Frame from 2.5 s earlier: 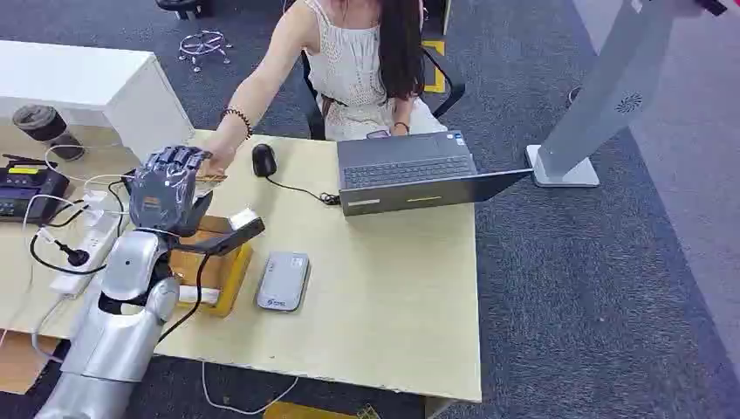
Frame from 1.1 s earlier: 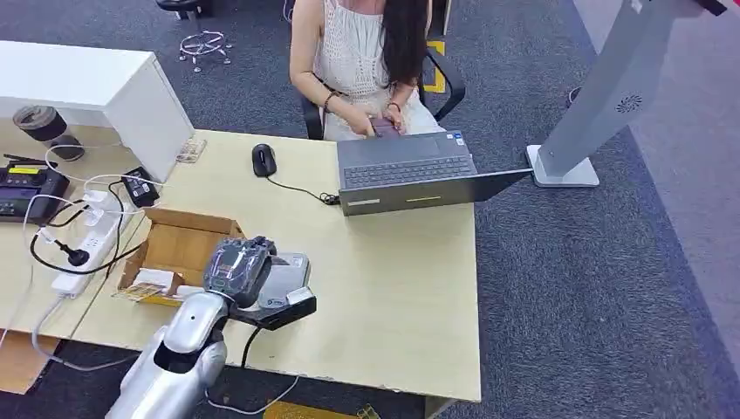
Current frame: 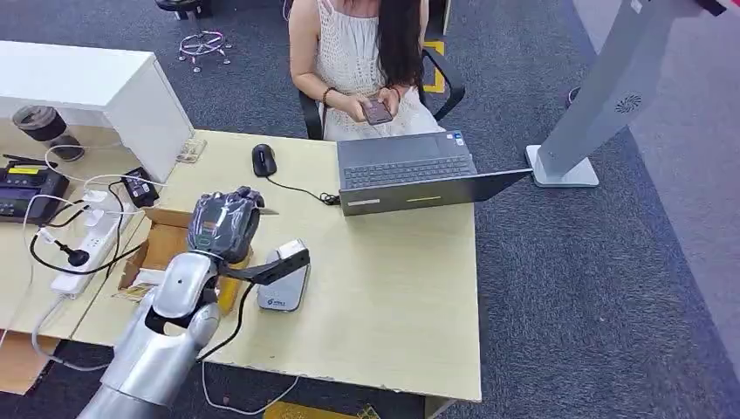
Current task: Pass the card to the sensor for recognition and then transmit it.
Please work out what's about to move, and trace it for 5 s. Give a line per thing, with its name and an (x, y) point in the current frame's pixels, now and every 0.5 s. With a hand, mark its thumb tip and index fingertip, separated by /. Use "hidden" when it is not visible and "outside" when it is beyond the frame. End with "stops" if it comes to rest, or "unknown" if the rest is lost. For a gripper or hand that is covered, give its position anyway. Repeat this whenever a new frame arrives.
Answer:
yellow picture card: (262, 211) (245, 186) (208, 146) (213, 146) (247, 153) (291, 163) (295, 161) stops
smartphone: (376, 111) (376, 113) (377, 110) (388, 95) (397, 93) (397, 92) (388, 89) (379, 94) (378, 90) stops
robot hand: (257, 216)/(259, 198) (240, 191)/(243, 174) (203, 151)/(204, 134) (201, 152)/(201, 129) (205, 162)/(203, 115) (220, 197)/(218, 128) (245, 275)/(245, 207) (240, 345)/(240, 275) (219, 346)/(215, 277) (188, 337)/(178, 270) (181, 327)/(169, 260)
human hand on the left: (369, 104)/(365, 117) (370, 102)/(365, 115) (341, 106)/(337, 125) (237, 114)/(231, 157) (257, 137)/(247, 151) (305, 145)/(293, 149) (333, 110)/(327, 122) (371, 82)/(368, 96) (369, 80)/(367, 94) stops
human hand on the right: (383, 98)/(392, 113) (384, 100)/(392, 115) (384, 97)/(393, 113) (391, 84)/(399, 103) (396, 81)/(409, 100) (396, 78)/(410, 97) (391, 76)/(405, 91) (385, 80)/(397, 94) stops

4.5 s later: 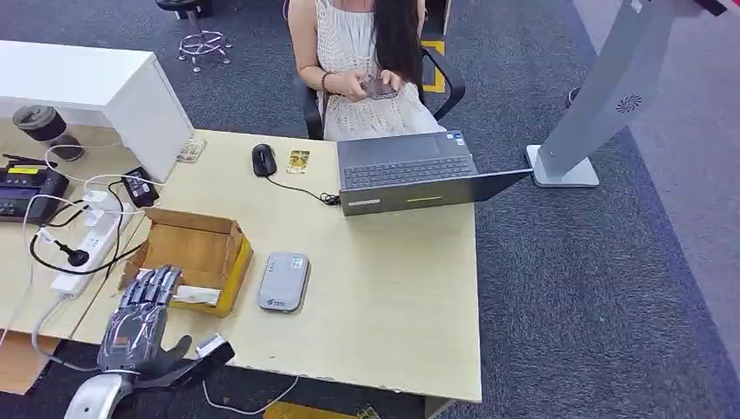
beige picture card: (139, 292) hidden hidden hidden hidden hidden (151, 285) (165, 275) (179, 265) (186, 221) (194, 177)
smartphone: (378, 88) (378, 88) (378, 88) (378, 88) (378, 88) (379, 88) (381, 91) (381, 111) (382, 132) stops
robot hand: (188, 337)/(178, 270) (181, 327)/(169, 260) (180, 319)/(166, 252) (179, 317)/(166, 250) (179, 319)/(167, 252) (177, 316)/(170, 262) (170, 301)/(174, 287) (171, 285)/(173, 267) (172, 270)/(171, 248) (179, 225)/(178, 203) (185, 180)/(185, 158)
human hand on the left: (368, 79)/(367, 93) (367, 78)/(367, 93) (367, 78)/(367, 93) (367, 78)/(367, 93) (367, 78)/(367, 93) (368, 78)/(368, 93) (355, 84)/(355, 99) (288, 117)/(287, 129) (221, 150)/(219, 160) (211, 153)/(213, 166) (202, 155)/(208, 172)
human hand on the right: (384, 80)/(397, 89) (385, 78)/(397, 89) (382, 79)/(397, 89) (382, 78)/(397, 89) (384, 76)/(397, 88) (386, 77)/(399, 88) (387, 82)/(399, 93) (389, 101)/(398, 114) (391, 119)/(397, 134) (389, 122)/(396, 136) (388, 125)/(395, 137)

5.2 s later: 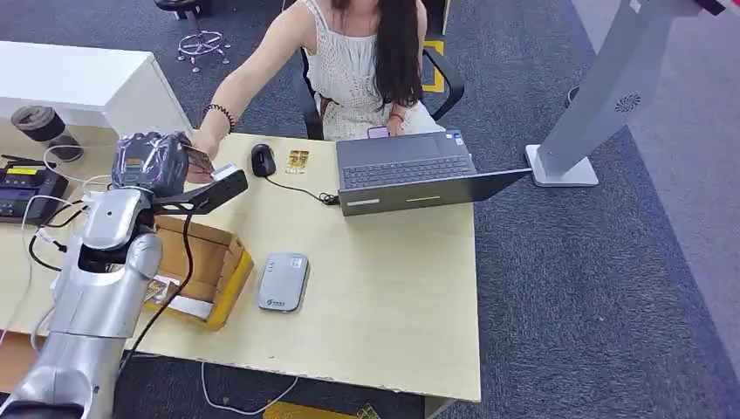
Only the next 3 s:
beige picture card: (197, 160) (229, 165) (261, 170) (293, 175) stops
smartphone: (378, 137) (376, 127) (373, 117) (371, 108) stops
robot hand: (187, 162)/(187, 140) (173, 209)/(158, 176) (158, 257)/(129, 211) (143, 304)/(99, 247) (16, 316)/(2, 303) outside outside
human hand on the left: (198, 156)/(206, 175) (251, 138)/(257, 155) (303, 119)/(308, 135) (356, 101)/(360, 116) stops
human hand on the right: (387, 126)/(394, 138) (386, 117)/(392, 129) (385, 108)/(390, 121) (384, 98)/(388, 112) (377, 100)/(383, 116) stops

